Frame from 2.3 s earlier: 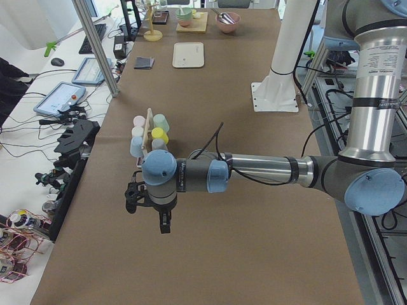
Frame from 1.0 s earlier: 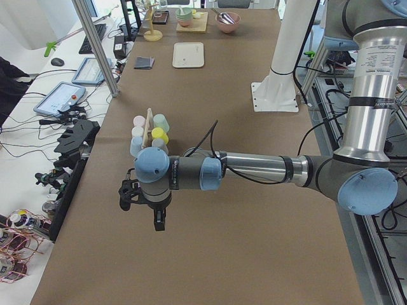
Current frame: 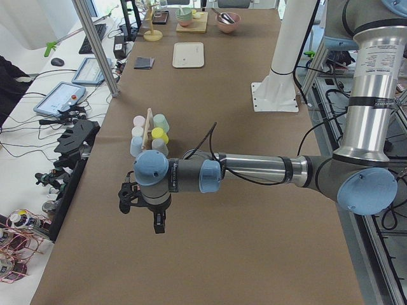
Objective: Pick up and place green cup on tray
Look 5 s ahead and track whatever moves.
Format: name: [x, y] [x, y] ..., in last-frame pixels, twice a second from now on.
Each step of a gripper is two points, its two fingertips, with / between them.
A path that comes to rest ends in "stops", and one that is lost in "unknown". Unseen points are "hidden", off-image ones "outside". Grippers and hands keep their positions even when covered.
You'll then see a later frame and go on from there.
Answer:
robot's left gripper: [162, 227]/[163, 202] [162, 227]/[163, 202] [158, 224]/[160, 199] [150, 202]/[152, 179] [160, 161]/[161, 142] [171, 134]/[172, 117] [179, 118]/[184, 103] [188, 113]/[194, 100] [192, 102]/[201, 90] [198, 105]/[209, 96] [193, 99]/[208, 100]
robot's right gripper: [202, 11]/[202, 7] [202, 13]/[201, 8] [201, 14]/[200, 9] [196, 20]/[197, 16] [190, 31]/[191, 27] [188, 39]/[188, 34] [188, 41]/[188, 37] [188, 43]/[187, 39] [187, 44]/[187, 41] stops

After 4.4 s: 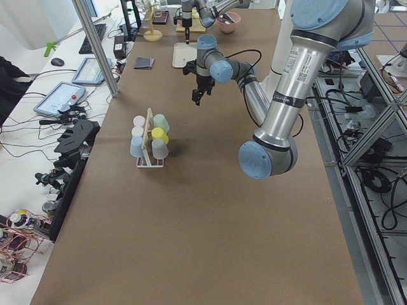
cream rectangular tray: [188, 55] [189, 55] [189, 55] [189, 56] [187, 60] [184, 70] [187, 79] [192, 88] [190, 90] [188, 91] [186, 92]
robot's left gripper: [197, 105]/[208, 95] [195, 100]/[209, 98] [184, 97]/[198, 106] [177, 99]/[188, 113] [173, 103]/[180, 117] [171, 111]/[177, 124] [169, 115]/[174, 127] [167, 120]/[172, 132] [165, 117]/[170, 129] [162, 117]/[166, 128] [159, 116]/[164, 127]
robot's right gripper: [187, 44]/[187, 42] [187, 45]/[187, 43] [187, 45]/[187, 44] [186, 45]/[185, 45] [182, 47]/[182, 46] [184, 56]/[185, 55] [192, 68]/[192, 68] [188, 74]/[188, 74] stops

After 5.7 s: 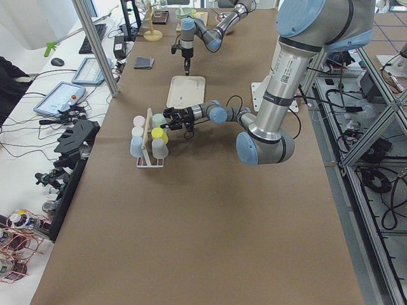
pale green cup: [160, 123] [157, 118] [155, 113] [157, 101] [160, 87] [167, 84] [174, 82] [180, 79] [186, 76] [190, 75] [188, 79]
robot's left gripper: [156, 118]/[160, 127] [153, 115]/[156, 123] [153, 108]/[156, 117] [155, 96]/[158, 105] [158, 79]/[159, 91] [163, 75]/[166, 88] [169, 82]/[176, 87] [179, 81]/[188, 81] [187, 77]/[196, 76] [186, 78]/[195, 76] [182, 85]/[191, 81]
robot's right gripper: [187, 76]/[187, 76] [183, 69]/[184, 64] [182, 48]/[181, 41] [189, 22]/[188, 14] [199, 2]/outside [212, 1]/outside [213, 3]/outside stops

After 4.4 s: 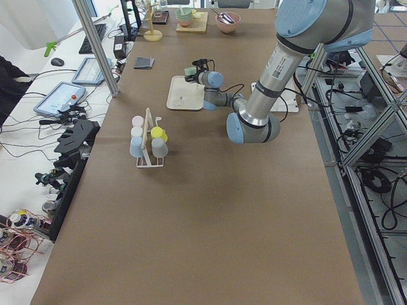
pale green cup: [190, 74] [188, 78] [186, 81] [187, 81] [188, 81] [191, 86] stops
robot's left gripper: [187, 77]/[196, 75] [182, 84]/[191, 81] [183, 85]/[191, 81] [184, 84]/[193, 80] [184, 83]/[194, 80] [184, 82]/[196, 78] [184, 81]/[196, 76] [175, 71]/[187, 67] [151, 57]/[164, 53] [132, 54]/[144, 51] [111, 90]/[124, 83]

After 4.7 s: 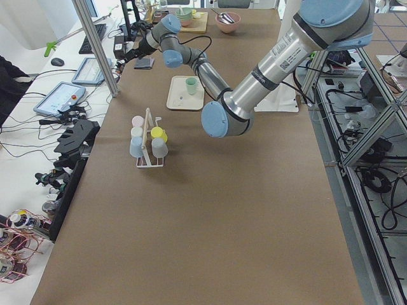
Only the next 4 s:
robot's left gripper: [127, 61]/[139, 58] [109, 105]/[122, 95] [118, 155]/[126, 139] [154, 207]/[157, 186] [170, 223]/[173, 200] [176, 222]/[177, 199] [178, 225]/[178, 201] stops

